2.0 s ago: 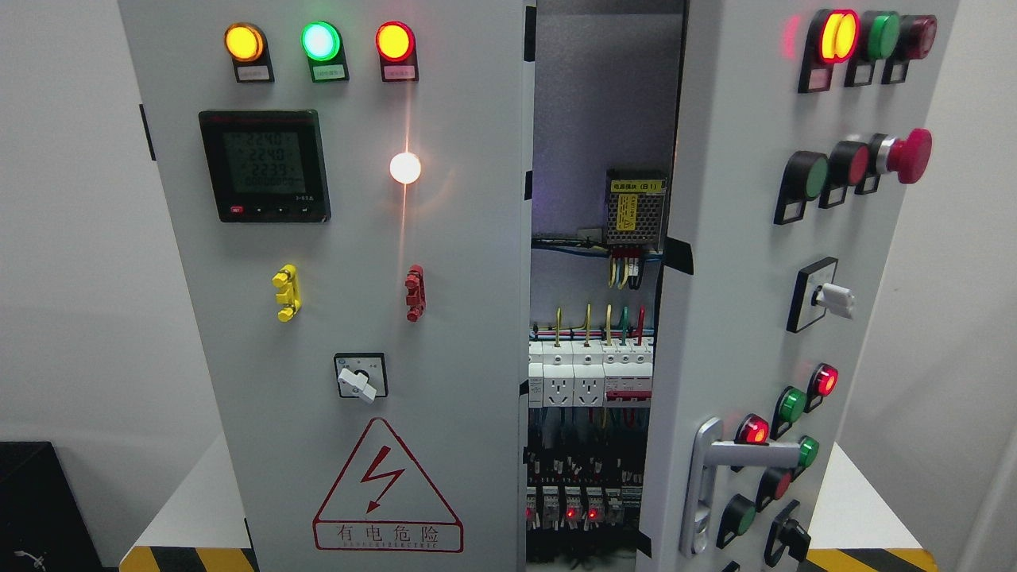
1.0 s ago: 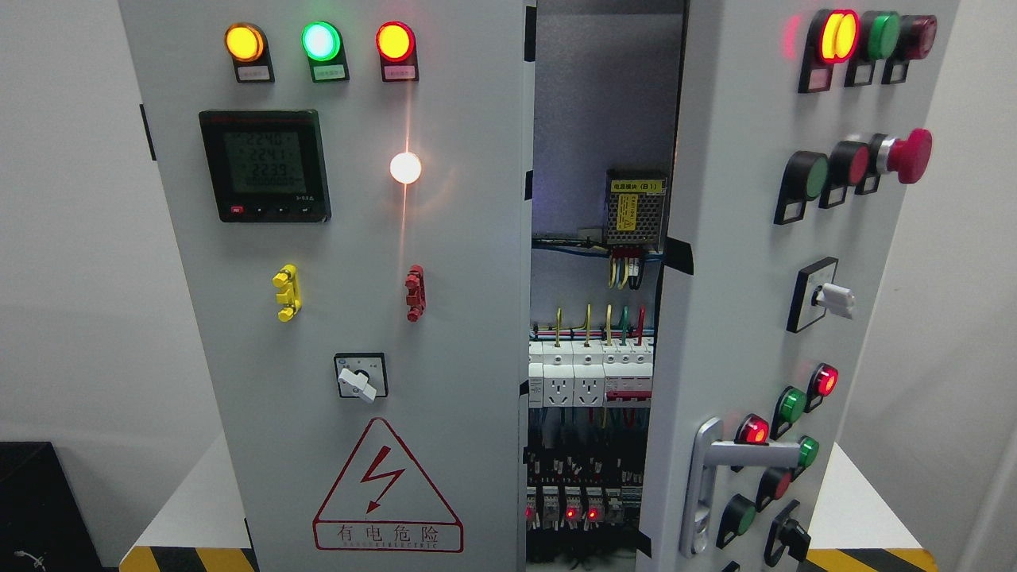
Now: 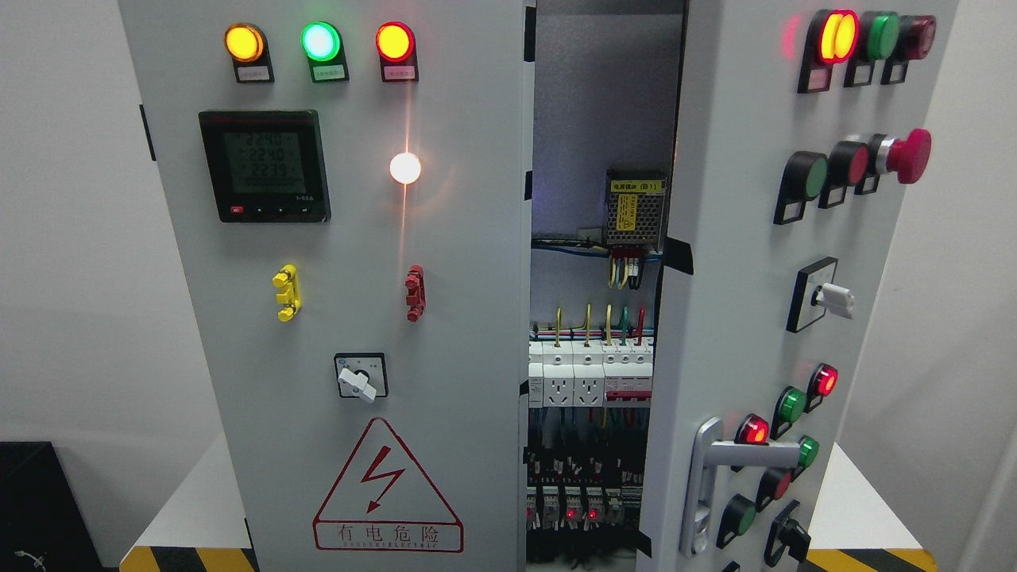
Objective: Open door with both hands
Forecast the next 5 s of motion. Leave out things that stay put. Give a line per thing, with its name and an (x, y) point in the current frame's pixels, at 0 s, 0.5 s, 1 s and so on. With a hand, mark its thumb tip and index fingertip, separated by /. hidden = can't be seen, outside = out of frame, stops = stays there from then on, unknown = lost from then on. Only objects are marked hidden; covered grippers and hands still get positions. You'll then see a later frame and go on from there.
left robot hand: outside outside outside (407, 570)/(504, 542) (424, 463)/(531, 431) (440, 363)/(562, 341) (457, 270)/(596, 267) (493, 220)/(641, 234) (537, 221)/(679, 241) (564, 229)/(700, 247) (593, 235)/(725, 258)

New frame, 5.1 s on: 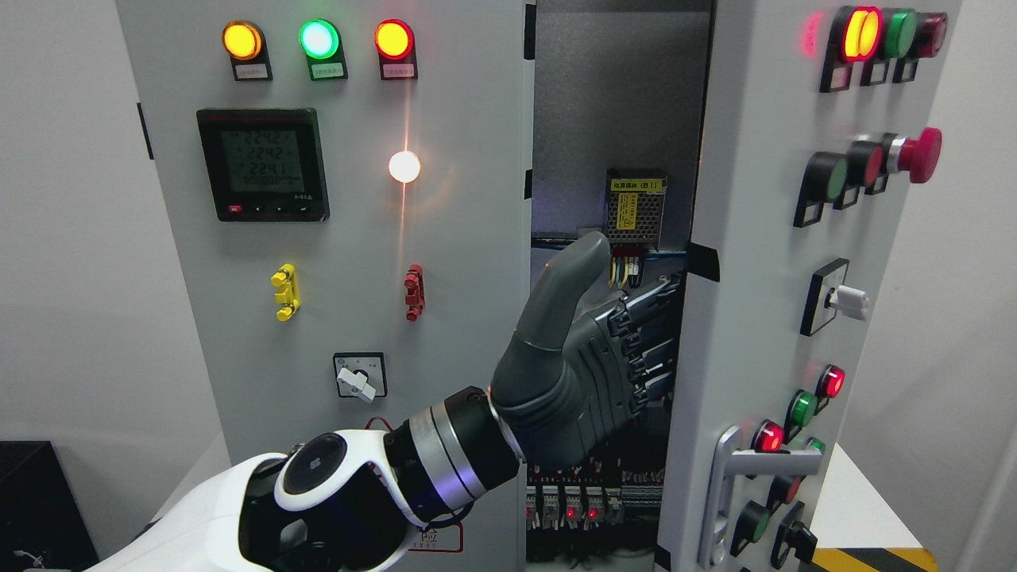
grey cabinet door with handle and buttons: (793, 284) (817, 286) (867, 286) (910, 288) (946, 290) (949, 295) (951, 299) stops
left robot hand: (601, 237)/(731, 261) (640, 248)/(771, 276) (714, 275)/(837, 308) (805, 290)/(935, 332) (900, 303)/(1014, 354) (998, 310)/(1015, 371) (1015, 333)/(1015, 404) (1015, 364)/(1015, 435) (1015, 371)/(1015, 442) (1015, 363)/(1015, 435) (1015, 355)/(1015, 426)

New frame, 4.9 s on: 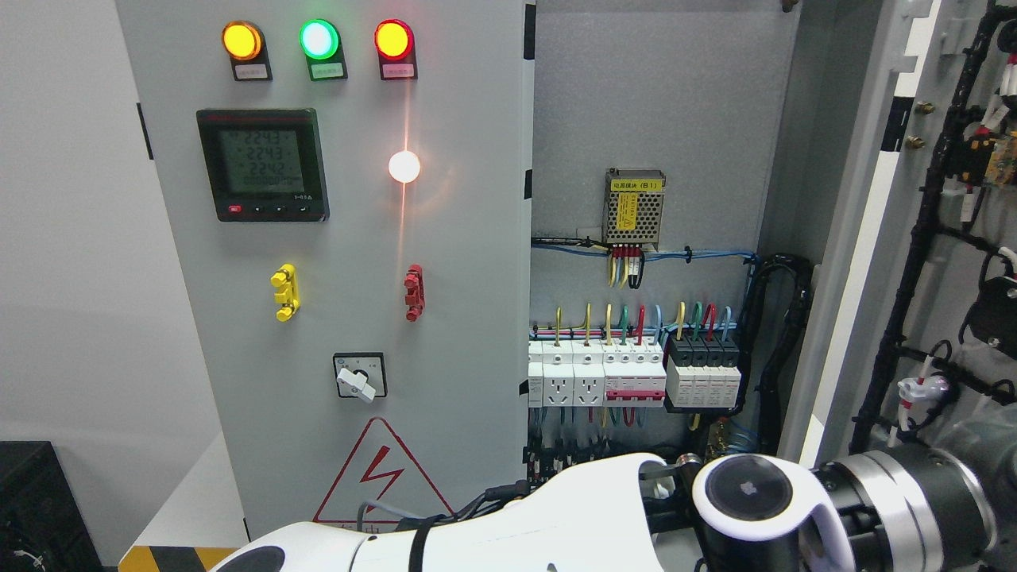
left robot hand: (1015, 357)/(1015, 429) (1015, 342)/(1015, 413) (993, 315)/(1015, 363) (712, 412)/(803, 446) outside outside outside outside outside outside outside

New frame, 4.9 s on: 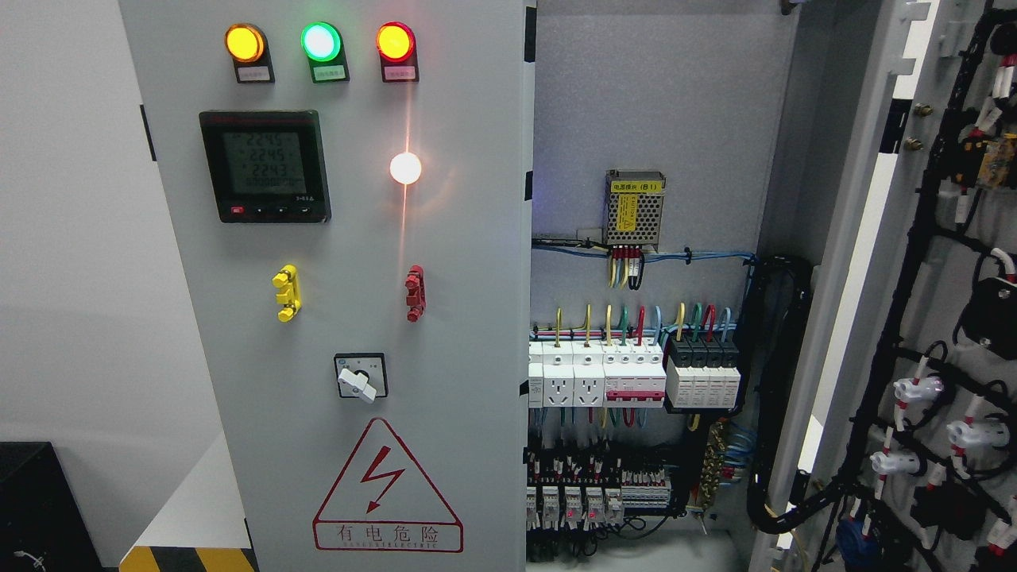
right robot hand: outside outside outside outside outside (703, 558)/(625, 485) (671, 485)/(595, 416) (645, 419)/(574, 361) (627, 368)/(567, 327) (618, 334)/(564, 305) (614, 317)/(558, 296)

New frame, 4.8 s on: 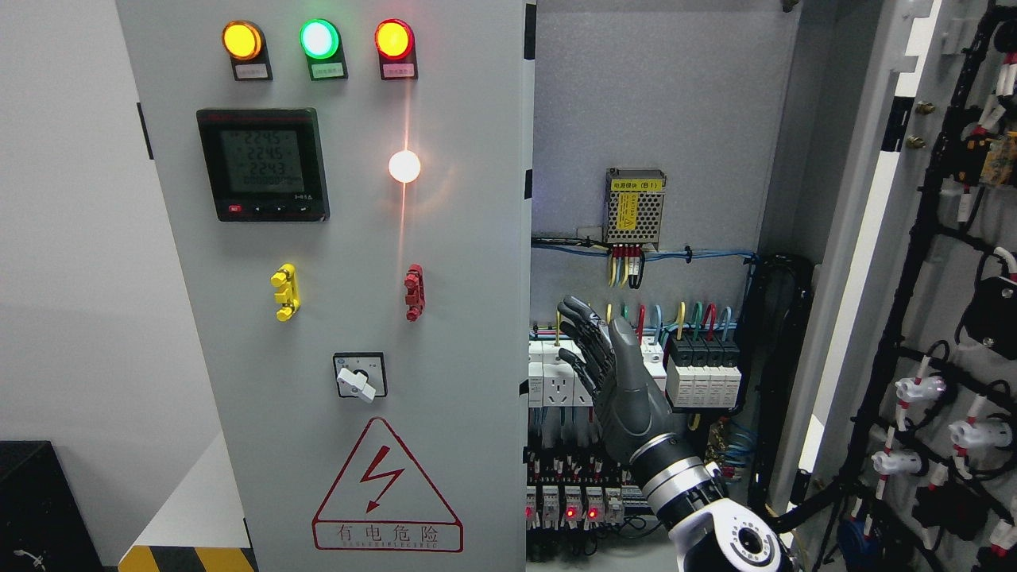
grey cabinet door with meter and warning sign: (353, 273) (353, 273) (353, 273) (353, 273) (353, 273) (352, 273) (351, 272) (351, 272) (351, 272) (343, 273) (323, 274)
right robot hand: (617, 319)/(564, 297) (609, 313)/(547, 294) (602, 306)/(530, 291) (601, 298)/(522, 288) (602, 289)/(517, 284) (607, 288)/(514, 285) (608, 284)/(511, 282) (608, 280)/(508, 278) (606, 276)/(505, 275) (599, 279)/(499, 281) (595, 305)/(489, 305)

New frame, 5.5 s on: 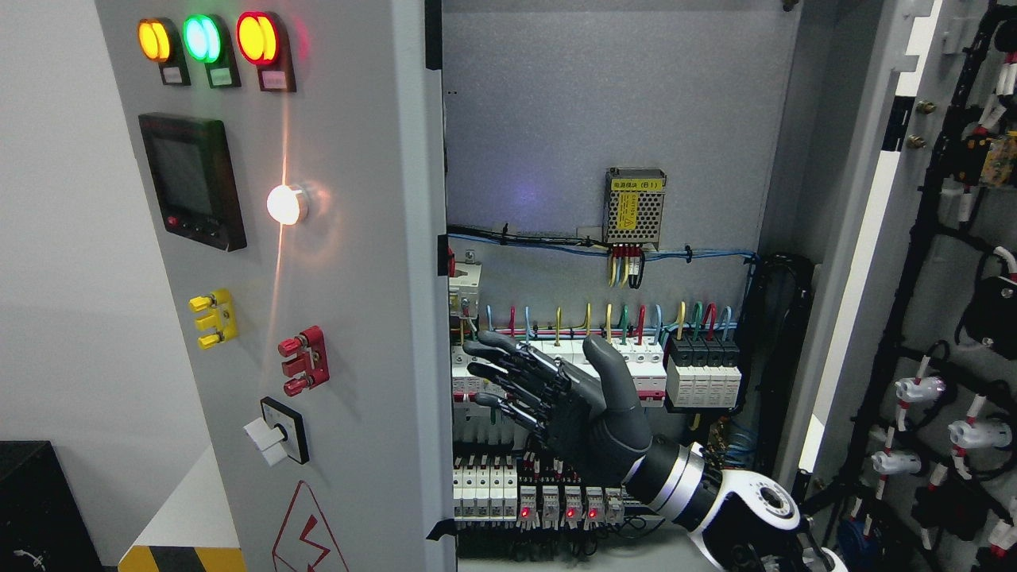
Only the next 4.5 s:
grey cabinet door with meter and warning sign: (300, 275) (295, 275) (294, 275) (278, 276) (255, 277) (222, 279) (183, 281) (143, 285) (106, 292) (92, 306)
right robot hand: (591, 338)/(478, 335) (559, 401)/(448, 398) (525, 464)/(423, 463) (489, 514)/(396, 517) (460, 542)/(367, 549) outside outside outside outside outside

